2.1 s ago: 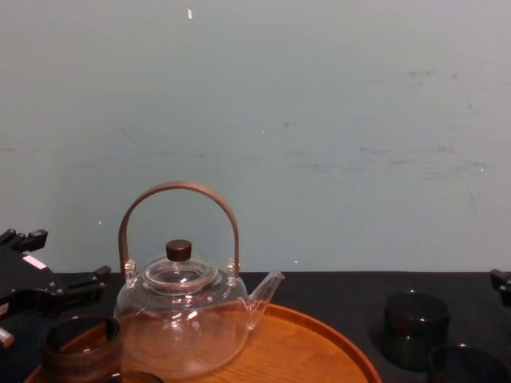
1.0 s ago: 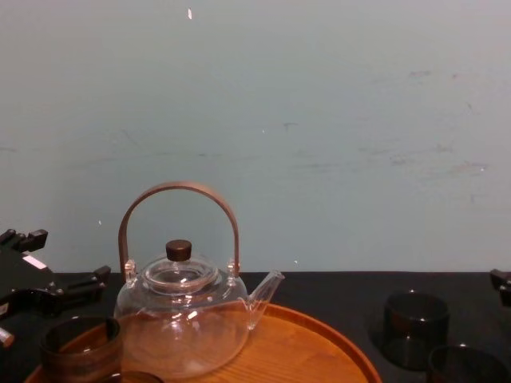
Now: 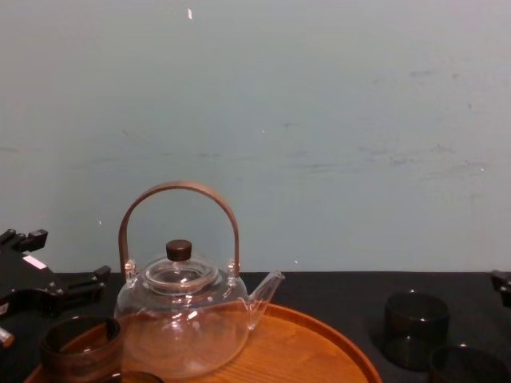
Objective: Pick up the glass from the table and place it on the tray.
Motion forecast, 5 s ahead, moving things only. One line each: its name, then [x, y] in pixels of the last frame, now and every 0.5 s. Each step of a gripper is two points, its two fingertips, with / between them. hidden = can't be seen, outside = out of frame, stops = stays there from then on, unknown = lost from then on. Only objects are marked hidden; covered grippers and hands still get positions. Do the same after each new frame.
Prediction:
right gripper: [493, 279]/[509, 257] [485, 286]/[509, 263] [465, 316]/[509, 290] [431, 381]/[482, 346] [431, 381]/[481, 377] outside outside outside [434, 381]/[481, 368] stops

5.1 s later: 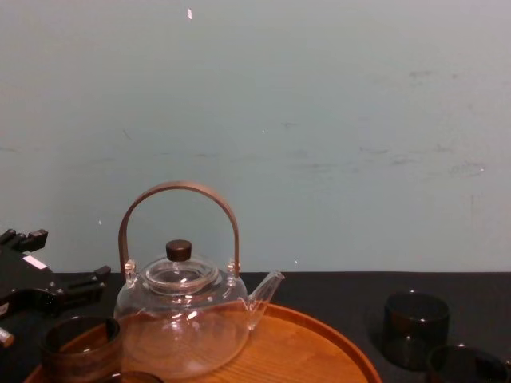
dark tinted glass: [466, 373] [466, 373] [466, 373] [466, 373] [466, 373] [466, 373] [466, 373] [470, 369] [441, 353] [362, 362] [309, 372]
right gripper: [430, 381]/[479, 367] [430, 381]/[479, 367] [430, 381]/[479, 367] [430, 381]/[479, 367] [430, 381]/[479, 367] [430, 381]/[480, 368] [430, 381]/[480, 368] [433, 381]/[483, 358] [401, 365]/[452, 329] [321, 379]/[371, 342] [271, 381]/[323, 363]

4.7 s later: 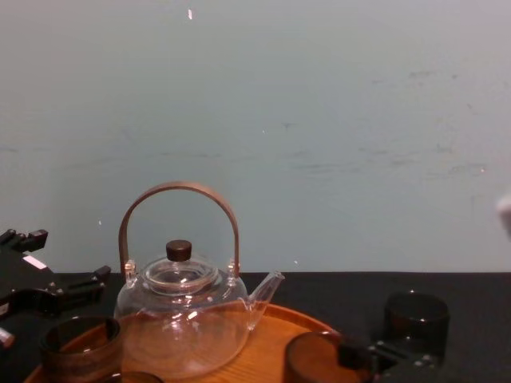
dark tinted glass: [328, 369] [297, 374] [265, 378] stops
right gripper: [290, 381]/[341, 354] [259, 381]/[311, 369] [228, 381]/[281, 381] [225, 381]/[279, 381] [219, 381]/[283, 381] [234, 381]/[297, 330] [376, 340]/[431, 304] [454, 315]/[507, 290] [437, 319]/[496, 295] [417, 323]/[481, 300] [396, 321]/[454, 298]

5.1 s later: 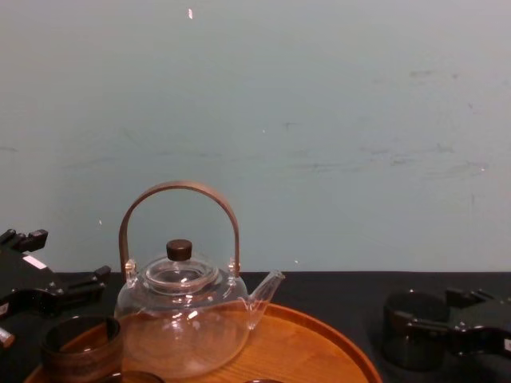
dark tinted glass: [415, 330] [414, 330] [414, 330] [415, 329] [415, 329] [397, 320] [378, 311] [360, 302] [333, 325] [316, 340] [314, 346]
right gripper: [392, 320]/[449, 297] [387, 325]/[438, 302] [386, 326]/[437, 304] [389, 325]/[437, 305] [389, 324]/[437, 305] [372, 316]/[420, 294] [354, 307]/[403, 283] [337, 299]/[386, 272] [311, 323]/[357, 294] [294, 340]/[339, 309] [293, 344]/[338, 311]

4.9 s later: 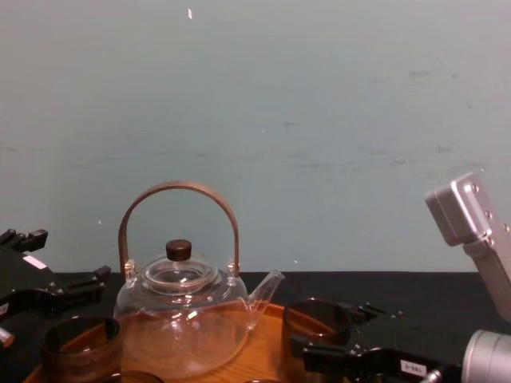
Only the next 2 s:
right gripper: [293, 345]/[337, 312] [293, 342]/[341, 307] [311, 286]/[362, 253] [413, 266]/[465, 243] [484, 278]/[509, 254]

